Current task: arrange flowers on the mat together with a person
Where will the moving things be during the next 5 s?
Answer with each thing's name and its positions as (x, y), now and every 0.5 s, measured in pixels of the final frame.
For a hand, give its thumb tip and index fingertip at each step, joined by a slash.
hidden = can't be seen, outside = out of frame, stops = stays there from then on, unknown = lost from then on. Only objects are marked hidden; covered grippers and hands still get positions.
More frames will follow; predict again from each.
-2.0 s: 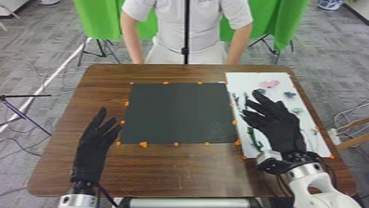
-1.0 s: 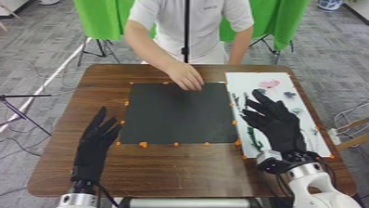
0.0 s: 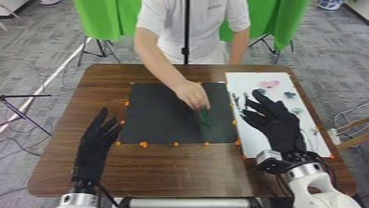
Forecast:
green leafy sprig: (204, 116) (164, 120) (148, 125) stops
branched stem with olive buds: (303, 139) (303, 139) (303, 139) (303, 139) (303, 139) (303, 139) (303, 139) (303, 139) (302, 133) (269, 105) (197, 93)
right robot hand: (242, 117)/(243, 110) (242, 117)/(242, 110) (242, 117)/(242, 110) (242, 116)/(243, 110) (259, 114)/(263, 107) (299, 107)/(309, 99) (307, 127)/(322, 120) (301, 142)/(317, 135) (304, 143)/(314, 138) (276, 114)/(285, 110) (205, 98)/(212, 93)
human hand on the left: (204, 105)/(209, 108) (164, 109)/(168, 113) (147, 115)/(153, 118) (150, 93)/(153, 98) (156, 60)/(153, 65) outside outside outside outside outside outside

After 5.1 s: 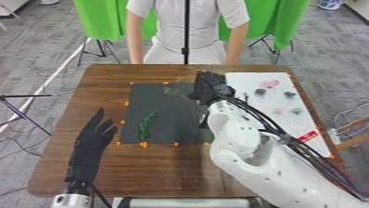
branched stem with olive buds: (180, 92) (170, 119) (174, 127) (175, 127) (175, 128) stops
dark forked stem: (241, 106) (241, 106) (241, 106) (241, 106) (241, 106) (241, 106) (241, 106) (232, 106) (208, 123) (205, 125) (205, 125)
right robot hand: (189, 96)/(196, 90) (176, 120)/(179, 114) (173, 127)/(176, 121) (183, 109)/(183, 102) (201, 79)/(199, 71) (239, 89)/(241, 79) (247, 114)/(252, 104) (255, 117)/(259, 107) (254, 120)/(254, 114) (254, 120)/(253, 114) (257, 116)/(259, 109)
human hand on the left: outside outside outside outside outside (172, 67)/(169, 73) (230, 96)/(226, 103) (232, 106)/(230, 112) (206, 121)/(204, 128) (205, 124)/(204, 131) outside

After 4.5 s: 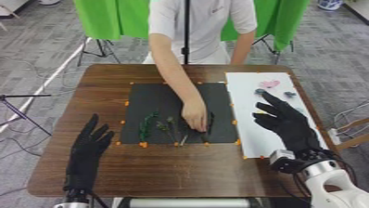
pale yellow flower: (262, 113) (262, 113) (262, 113) (262, 113) hidden (246, 107) (171, 105) (131, 119) (133, 127) (137, 129) (137, 128)
left robot hand: (113, 132)/(107, 125) (113, 132)/(107, 124) (113, 131)/(108, 124) (113, 129)/(107, 122) (112, 126)/(106, 118) (108, 124)/(102, 117) (105, 110)/(98, 103) (107, 94)/(100, 86) (107, 92)/(100, 84) (103, 98)/(96, 91) (97, 117)/(91, 109)
right robot hand: (254, 120)/(253, 114) (257, 116)/(259, 109) (261, 113)/(266, 104) (262, 113)/(267, 103) (257, 117)/(261, 111) (245, 111)/(248, 105) (171, 109)/(170, 101) (132, 122)/(128, 114) (134, 127)/(128, 118) (134, 116)/(128, 103) (155, 87)/(153, 74)

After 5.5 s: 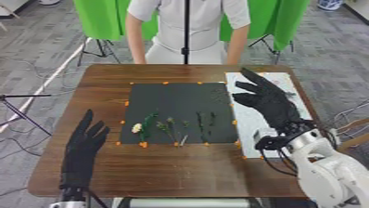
small pink flower: hidden hidden (269, 110) (216, 105) (163, 101) (151, 104) stops
left robot hand: (108, 128)/(103, 122) (110, 131)/(104, 124) (111, 133)/(106, 126) (111, 133)/(106, 126) (112, 132)/(106, 125) (113, 132)/(107, 125) (114, 132)/(108, 124) (115, 131)/(109, 124) stops
right robot hand: (232, 96)/(235, 84) (238, 115)/(239, 105) (242, 131)/(243, 122) (241, 129)/(242, 121) (241, 128)/(241, 120) (240, 128)/(240, 121) (252, 122)/(253, 113) (267, 118)/(271, 107) (279, 116)/(286, 106) (289, 113)/(296, 103) (286, 106)/(289, 98)
human hand on the left: outside outside (219, 84)/(224, 82) (188, 88)/(190, 90) (158, 93)/(157, 98) (149, 78)/(145, 81) outside outside outside outside outside

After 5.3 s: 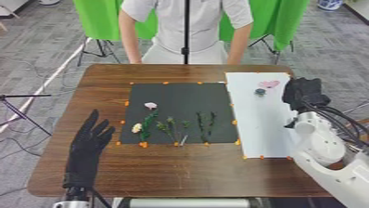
round dark blue flower: (260, 92) (260, 92) (260, 92) (260, 92) (260, 92) (260, 92) (260, 92) (260, 92) (244, 98) (217, 108) (191, 118)
left robot hand: (114, 128)/(107, 120) (114, 126)/(108, 119) (115, 124)/(109, 117) (116, 123)/(110, 116) (116, 125)/(110, 117) (116, 126)/(111, 119) (119, 130)/(113, 123) (120, 133)/(115, 126) stops
right robot hand: (285, 101)/(285, 94) (240, 109)/(239, 102) (195, 117)/(193, 109) (159, 124)/(155, 114) (156, 117)/(152, 104) (187, 96)/(183, 87) (227, 101)/(226, 95) (244, 117)/(244, 113) (241, 121)/(242, 115) (240, 119)/(242, 111) (239, 118)/(242, 107)
human hand on the left: outside outside outside outside outside outside (150, 62)/(146, 67) (188, 70)/(192, 73) (206, 79)/(214, 80) (193, 85)/(199, 87) (179, 92)/(185, 94)

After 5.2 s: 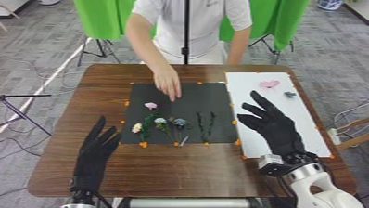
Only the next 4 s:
left robot hand: (121, 135)/(115, 127) (121, 135)/(116, 128) (122, 135)/(117, 128) (123, 133)/(118, 126) (124, 131)/(119, 124) (125, 129)/(119, 122) stops
right robot hand: (238, 118)/(242, 105) (252, 114)/(253, 102) (282, 95)/(289, 84) (282, 92)/(289, 84) (282, 90)/(289, 84) (283, 99)/(287, 92) (284, 100)/(288, 94) (257, 92)/(260, 86) (230, 84)/(233, 77)
human hand on the left: (174, 94)/(179, 97) (155, 62)/(149, 66) outside outside outside outside outside outside outside

